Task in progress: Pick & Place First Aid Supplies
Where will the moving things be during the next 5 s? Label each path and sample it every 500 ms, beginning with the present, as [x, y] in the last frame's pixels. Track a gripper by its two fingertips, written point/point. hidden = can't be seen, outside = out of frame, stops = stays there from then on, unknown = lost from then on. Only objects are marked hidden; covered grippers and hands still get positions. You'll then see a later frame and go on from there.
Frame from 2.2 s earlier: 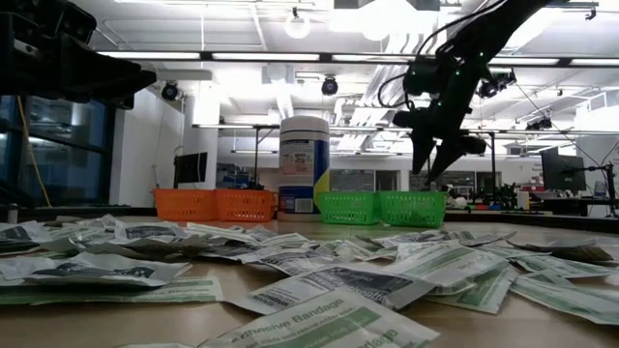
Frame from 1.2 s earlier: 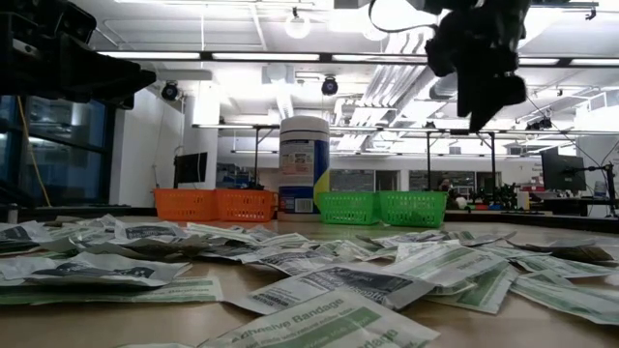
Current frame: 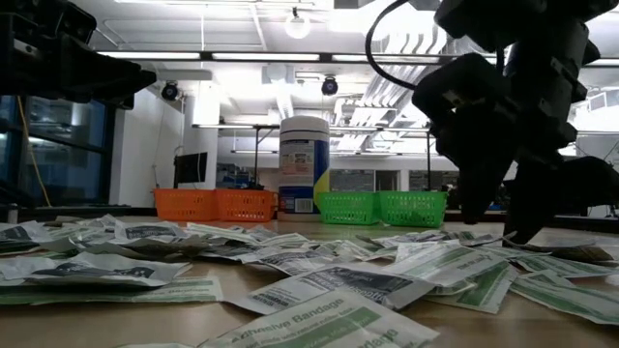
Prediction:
small white packet with red print: [486, 240] [486, 241] [483, 241] [450, 203] [398, 139] [346, 76] [323, 42] [312, 21] [311, 16] stops
white packet with dark print: [406, 238] [409, 237] [403, 236] [393, 237] [384, 238] [375, 240] stops
robot's left gripper: [152, 65]/[137, 57] [151, 65]/[136, 57] [151, 65]/[136, 57] [151, 65]/[136, 57] [152, 65]/[137, 57] [157, 52]/[145, 43] [171, 36]/[162, 25] [240, 17]/[238, 4] [295, 7]/outside [298, 6]/outside outside
robot's right gripper: [469, 225]/[507, 250] [484, 238]/[505, 251] [489, 245]/[490, 246] [454, 168]/[454, 168] [416, 110]/[416, 110] [362, 65]/[362, 65] [339, 51]/[339, 51] [329, 21]/[329, 21] stops

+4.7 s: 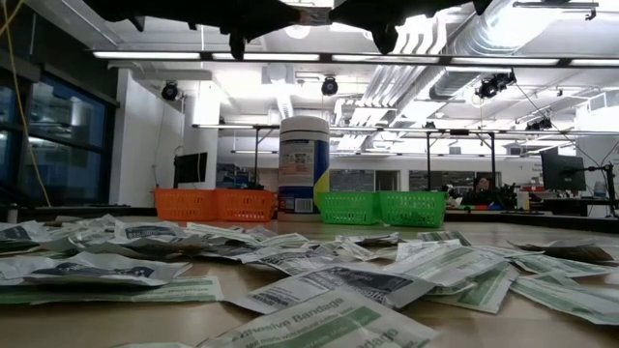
small white packet with red print: [310, 15] [310, 15] [290, 37] [226, 116] [213, 149] [200, 182] hidden hidden hidden hidden hidden
robot's left gripper: outside outside [284, 14]/[284, 14] [213, 109]/[213, 109] [202, 153]/[202, 153] [199, 170]/[199, 170] [202, 166]/[209, 159] [215, 96]/[216, 89] [210, 53]/[208, 45] [207, 49]/[204, 40] [207, 49]/[203, 40]
robot's right gripper: [329, 16]/[329, 16] [330, 17]/[330, 20] [362, 28]/[368, 42] [396, 27]/[402, 40] [395, 28]/[402, 40] [396, 28]/[402, 40] [397, 32]/[404, 44] [439, 70]/[444, 88] [504, 103]/[493, 130] [528, 149]/[507, 157] [607, 225]/[563, 213]

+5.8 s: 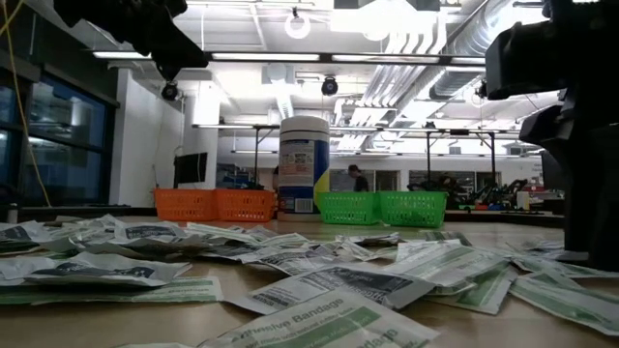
grey-white wipe packet: [567, 253] [497, 194] [427, 134] [369, 118] [363, 154] hidden hidden hidden hidden hidden hidden
robot's left gripper: [206, 47]/[202, 38] [206, 44]/[201, 34] [205, 41]/[200, 31] [199, 27]/[192, 17] outside outside outside outside outside outside outside
robot's right gripper: [571, 265]/[556, 254] [569, 232]/[568, 232] [441, 128]/[441, 128] [352, 110]/[352, 110] [365, 146]/[365, 146] [361, 179]/[361, 179] [356, 178]/[365, 182] [357, 139]/[366, 146] [370, 114]/[379, 123] [390, 122]/[408, 137] [406, 152]/[425, 174]

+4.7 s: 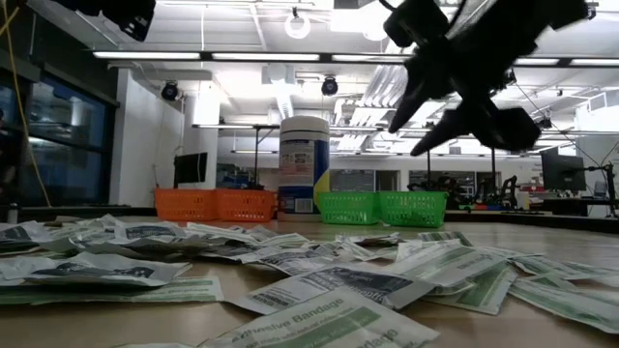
white packet with dark print: [373, 240] [373, 240] [373, 240] [372, 240] [368, 239] [362, 238] [354, 238] [343, 238] [331, 227] [318, 201] [333, 159]
small white sachet: hidden hidden hidden hidden hidden hidden [392, 241] [384, 240] [377, 240] [373, 242] [372, 243]
robot's left gripper: outside outside [147, 26]/[133, 14] [146, 37]/[132, 25] stops
robot's right gripper: [391, 135]/[410, 155] [405, 158]/[424, 179] [381, 200]/[404, 221] [384, 217]/[408, 237] [369, 221]/[393, 243] [366, 223]/[377, 234] [357, 214]/[373, 231] [345, 224]/[361, 241] [342, 239]/[343, 240] [337, 199]/[337, 199] [354, 144]/[354, 144]

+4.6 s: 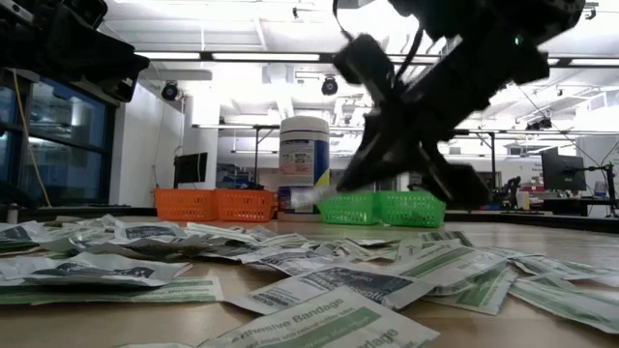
white packet with dark print: [315, 195] [337, 149] [354, 144] [373, 160] [365, 173] [361, 182] [356, 202] hidden hidden hidden hidden
robot's left gripper: [144, 41]/[130, 29] [144, 41]/[130, 29] [145, 42]/[131, 29] [153, 48]/[143, 37] [162, 57]/[156, 48] [167, 64]/[163, 56] [167, 62]/[164, 54] [165, 58]/[160, 49] [159, 50]/[151, 40] [150, 42]/[139, 30] [141, 34]/[126, 21]
robot's right gripper: [338, 185]/[338, 185] [357, 137]/[357, 137] [370, 143]/[370, 143] [384, 155]/[384, 155] [377, 171]/[377, 171] [371, 176]/[372, 176] [369, 172]/[374, 178] [374, 141]/[377, 148] [392, 127]/[384, 131] [404, 166]/[389, 158] [351, 223]/[339, 208]

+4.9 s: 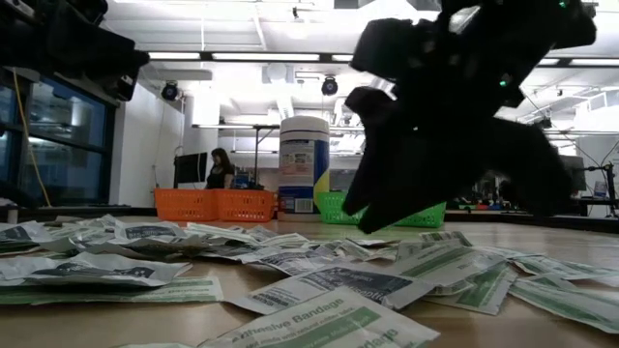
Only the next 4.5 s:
small white sachet: [372, 243] [372, 243] [372, 243] [373, 241] [373, 239] [372, 238] [346, 179] [288, 101] [283, 85] [280, 76]
robot's left gripper: [144, 36]/[129, 23] [141, 34]/[126, 21] [141, 34]/[126, 21] [141, 34]/[126, 21] [142, 36]/[127, 23] [142, 36]/[128, 23] [158, 53]/[150, 38] [193, 52]/[189, 36] [237, 51]/[236, 35] [265, 56]/[266, 41]
robot's right gripper: [358, 226]/[345, 210] [388, 248]/[374, 233] [399, 254]/[384, 242] [405, 265]/[389, 256] [419, 274]/[406, 269] [408, 266]/[408, 266] [356, 178]/[356, 178] [301, 105]/[301, 105] [289, 82]/[289, 82] [293, 84]/[293, 84]

